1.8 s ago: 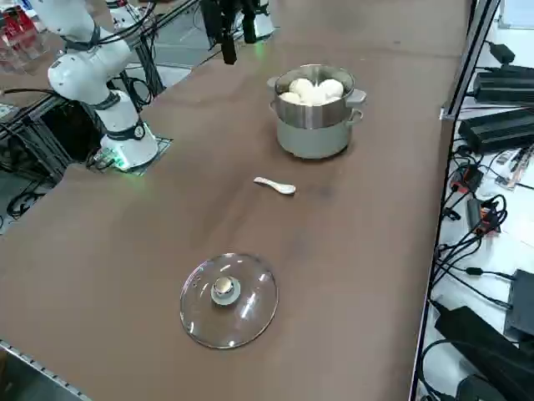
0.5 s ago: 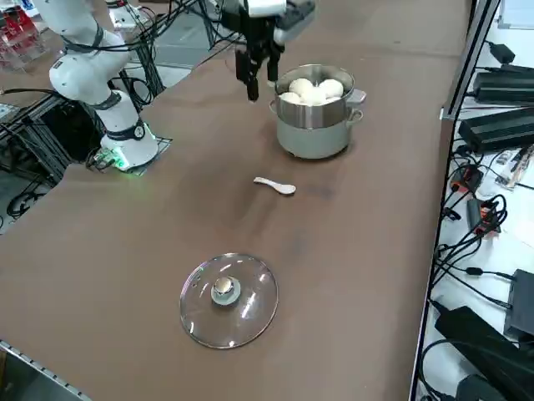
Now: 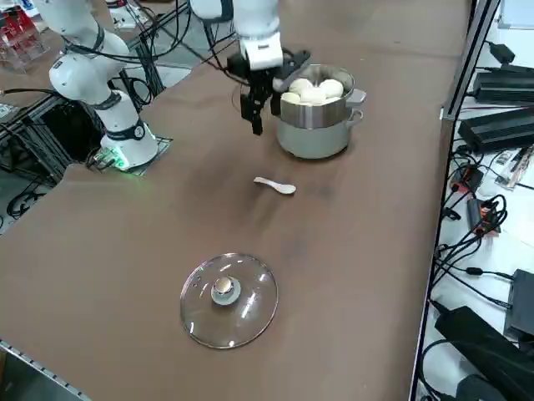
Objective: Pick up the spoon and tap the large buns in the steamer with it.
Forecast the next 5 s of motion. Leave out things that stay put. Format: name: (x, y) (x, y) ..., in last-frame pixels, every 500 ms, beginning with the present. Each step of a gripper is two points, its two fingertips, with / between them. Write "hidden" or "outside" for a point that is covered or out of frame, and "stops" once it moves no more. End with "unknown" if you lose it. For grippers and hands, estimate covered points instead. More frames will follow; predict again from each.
gripper: (257, 133)/(276, 114) (262, 164)/(279, 146) (263, 176)/(279, 160) (264, 180)/(278, 165) (263, 184)/(276, 170) (263, 187)/(275, 174) (262, 188)/(273, 178) stops

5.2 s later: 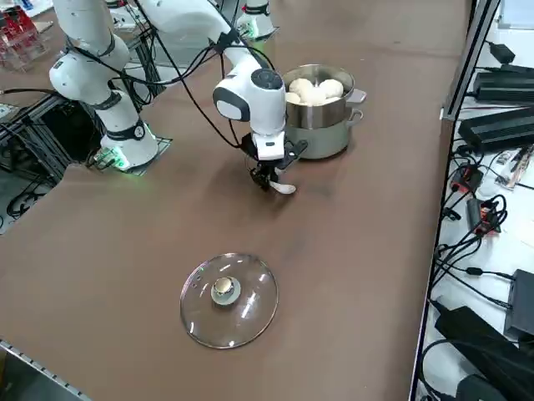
white ceramic spoon: (277, 185) (277, 185) (277, 186) (276, 186) (276, 186) (277, 182) (280, 174) (283, 165) (293, 136) (305, 100) (314, 74)
gripper: (266, 189)/(274, 182) (267, 188)/(273, 182) (268, 188)/(273, 183) (268, 188)/(272, 183) (268, 187)/(271, 184) (268, 188)/(271, 185) (268, 187)/(271, 184) (273, 171)/(276, 168) (279, 125)/(283, 122) (297, 86)/(301, 83) (304, 74)/(308, 71)

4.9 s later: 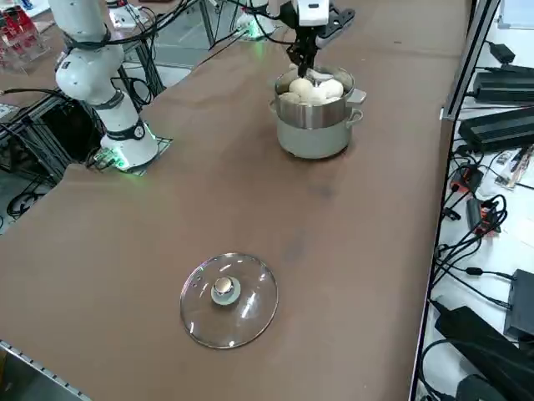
white ceramic spoon: (314, 74) (314, 77) (314, 80) (314, 83) (314, 82) (314, 82) (314, 83) (314, 83) (314, 81) (310, 81) (294, 96)
gripper: (303, 74)/(307, 71) (305, 77)/(308, 75) (304, 83)/(307, 80) (305, 80)/(309, 78) (304, 79)/(308, 76) (303, 84)/(307, 82) (305, 82)/(309, 80) (304, 83)/(308, 80) (305, 83)/(309, 80) (302, 74)/(306, 72) (285, 84)/(288, 81)

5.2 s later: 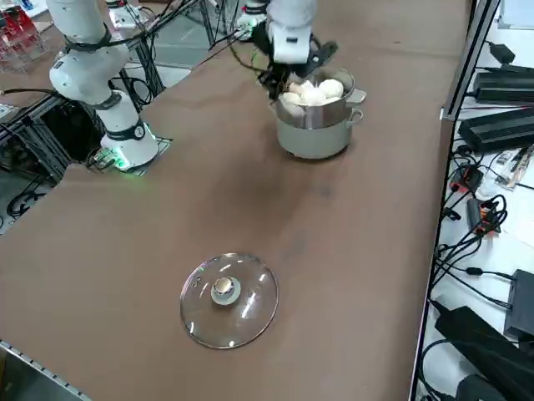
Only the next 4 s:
white ceramic spoon: (286, 104) (278, 136) (276, 159) (277, 171) (279, 184) (280, 190) stops
gripper: (275, 97)/(277, 95) (255, 130)/(257, 129) (268, 156)/(270, 155) (273, 176)/(274, 174) (273, 181)/(275, 179) (268, 187)/(280, 172) (278, 164)/(295, 140) (283, 117)/(300, 91) (257, 72)/(277, 50)

